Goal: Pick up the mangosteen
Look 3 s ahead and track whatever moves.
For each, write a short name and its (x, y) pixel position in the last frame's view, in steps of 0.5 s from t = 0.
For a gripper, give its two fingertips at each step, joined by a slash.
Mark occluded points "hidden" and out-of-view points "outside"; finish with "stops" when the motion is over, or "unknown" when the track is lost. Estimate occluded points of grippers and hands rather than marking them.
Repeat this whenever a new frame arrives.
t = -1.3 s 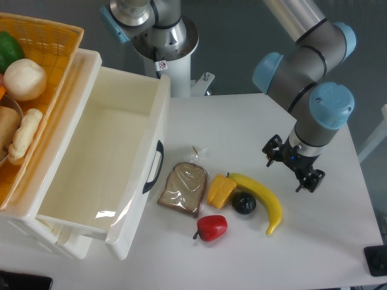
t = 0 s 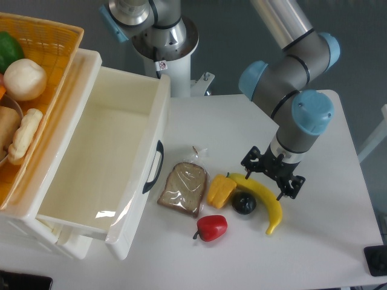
dark round mangosteen: (244, 203) (244, 203) (244, 203) (244, 204) (248, 206) (260, 204) (272, 202)
gripper: (278, 196)/(249, 177) (268, 205)/(241, 186) (263, 210)/(237, 190) (260, 210)/(236, 192) (253, 207)/(244, 200) (260, 207)/(255, 204) (285, 193)/(284, 193)

